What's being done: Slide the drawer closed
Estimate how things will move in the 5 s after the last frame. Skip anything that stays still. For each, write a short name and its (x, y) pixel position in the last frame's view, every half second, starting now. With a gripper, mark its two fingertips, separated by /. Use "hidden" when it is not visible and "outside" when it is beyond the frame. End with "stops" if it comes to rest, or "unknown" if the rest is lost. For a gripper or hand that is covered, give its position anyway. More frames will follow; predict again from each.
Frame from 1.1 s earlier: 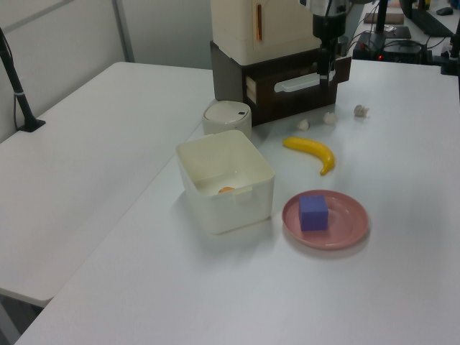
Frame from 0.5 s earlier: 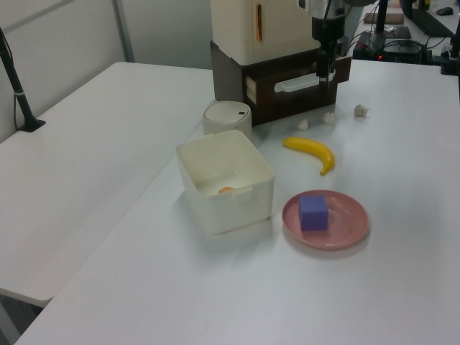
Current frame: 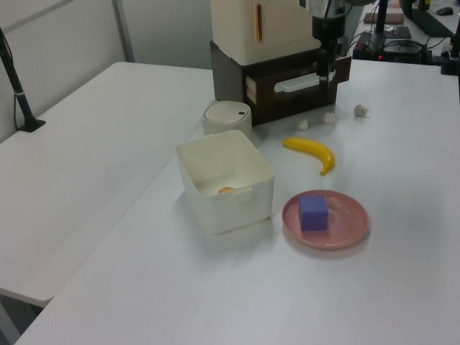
dark wooden drawer: (293, 73) (293, 73) (293, 73) (293, 73) (293, 73) (292, 73) (287, 68) (282, 64) stops
gripper: (330, 71)/(324, 86) (329, 73)/(325, 86) (328, 82)/(327, 85) (331, 86)/(330, 87) (323, 88)/(321, 88) (310, 97)/(308, 98) (297, 88)/(295, 88) (294, 77)/(292, 78) (294, 77)/(292, 77) (308, 84)/(306, 86) (328, 64)/(321, 77)

